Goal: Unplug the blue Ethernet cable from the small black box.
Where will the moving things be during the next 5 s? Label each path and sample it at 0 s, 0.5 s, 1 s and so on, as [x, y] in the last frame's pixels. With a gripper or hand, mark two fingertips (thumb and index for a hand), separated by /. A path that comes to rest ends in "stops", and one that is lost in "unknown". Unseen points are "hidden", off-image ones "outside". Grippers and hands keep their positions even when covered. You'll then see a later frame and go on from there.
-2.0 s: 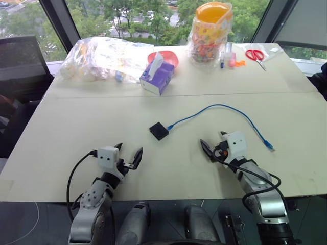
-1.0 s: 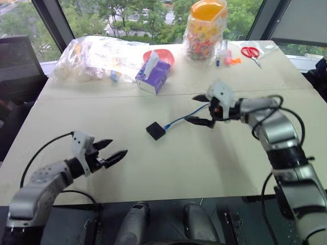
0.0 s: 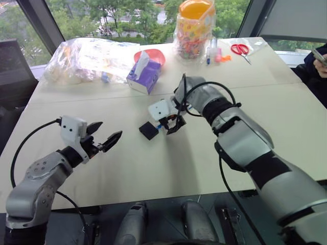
small black box: [149, 131] [147, 131] [147, 121] [146, 106] [146, 104] [145, 110] [143, 115] [144, 116] [146, 111] stops
blue Ethernet cable: [213, 102] [211, 103] [209, 102] [209, 107] [210, 108] [211, 109] [212, 110] [214, 113] [215, 114] stops
left gripper: [103, 122]/[122, 131] [100, 119]/[121, 128] [107, 109]/[127, 116] [133, 102]/[150, 109] [140, 99]/[155, 107] [142, 104]/[149, 109] [140, 110]/[145, 116] [141, 111]/[145, 117] [142, 106]/[146, 111] [143, 104]/[147, 110] [143, 106]/[148, 112]
right gripper: [160, 122]/[167, 134] [155, 126]/[158, 130] [156, 116]/[158, 119] [156, 102]/[157, 106] [157, 100]/[157, 104] [160, 97]/[160, 108] [165, 92]/[165, 114] [164, 98]/[164, 116] [160, 107]/[160, 121] [158, 109]/[156, 123] [158, 112]/[156, 123]
human hand: [315, 61]/[322, 68] [311, 61]/[319, 68] [315, 63]/[321, 70] [317, 64]/[322, 71] [317, 65]/[323, 71] [317, 65]/[323, 71] [317, 65]/[323, 71] [314, 68]/[320, 73] [320, 65]/[324, 72] stops

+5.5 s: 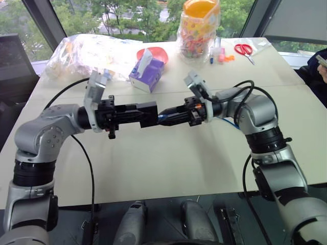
right gripper: [158, 114]/[157, 123] [159, 115]/[158, 123] [160, 115]/[159, 122] [160, 115]/[159, 121] [160, 115]/[159, 121] [160, 116]/[158, 121] [159, 117]/[159, 123] [156, 117]/[157, 125] [162, 106]/[163, 112] [160, 117]/[161, 125] [160, 118]/[159, 124]

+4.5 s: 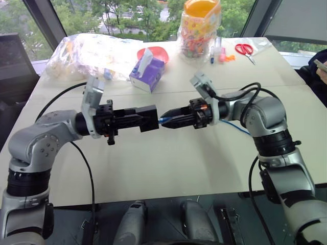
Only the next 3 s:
small black box: [147, 118] [147, 118] [146, 118] [144, 120] [148, 125] [154, 127] [151, 118]
blue Ethernet cable: [218, 119] [218, 120] [220, 120] [232, 114] [242, 108] [245, 107] [245, 107]
left gripper: [144, 113]/[148, 119] [143, 112]/[148, 119] [143, 113]/[147, 119] [141, 115]/[146, 120] [144, 119]/[149, 125] [152, 122]/[157, 127] [151, 114]/[157, 119]
right gripper: [160, 117]/[161, 125] [160, 118]/[159, 124] [162, 117]/[160, 121] [172, 107]/[171, 111] [181, 99]/[179, 102] [185, 104]/[183, 106] [204, 93]/[189, 96]

